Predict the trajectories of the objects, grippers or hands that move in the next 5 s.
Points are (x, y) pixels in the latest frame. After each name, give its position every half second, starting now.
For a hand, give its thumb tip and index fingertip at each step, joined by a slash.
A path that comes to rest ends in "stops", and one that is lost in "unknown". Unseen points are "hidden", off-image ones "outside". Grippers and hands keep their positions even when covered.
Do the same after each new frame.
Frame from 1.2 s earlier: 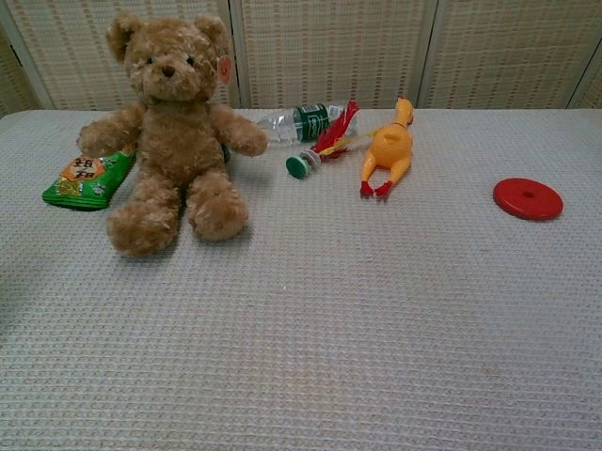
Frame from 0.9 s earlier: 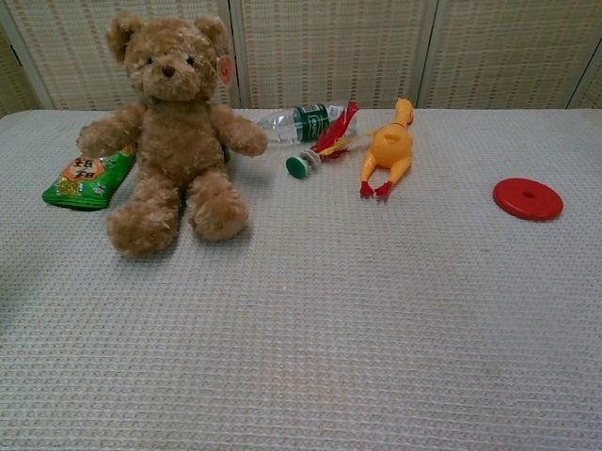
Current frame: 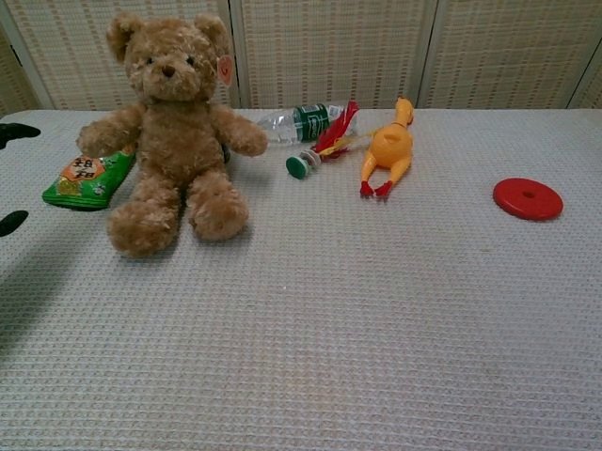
brown teddy bear: (174, 135) (174, 135) (176, 135) (181, 136) (178, 136) (178, 138) (186, 137) (186, 137) (181, 139) (183, 139) (187, 136)
left five-fingered robot hand: (25, 215)/(39, 133) (87, 178)/(74, 113) (124, 165)/(104, 109) (129, 162)/(114, 121) (121, 156)/(112, 124) (123, 158)/(119, 134) (128, 148)/(124, 125) (126, 149)/(122, 125) (127, 160)/(123, 135) (125, 158)/(123, 134) (97, 185)/(106, 124)

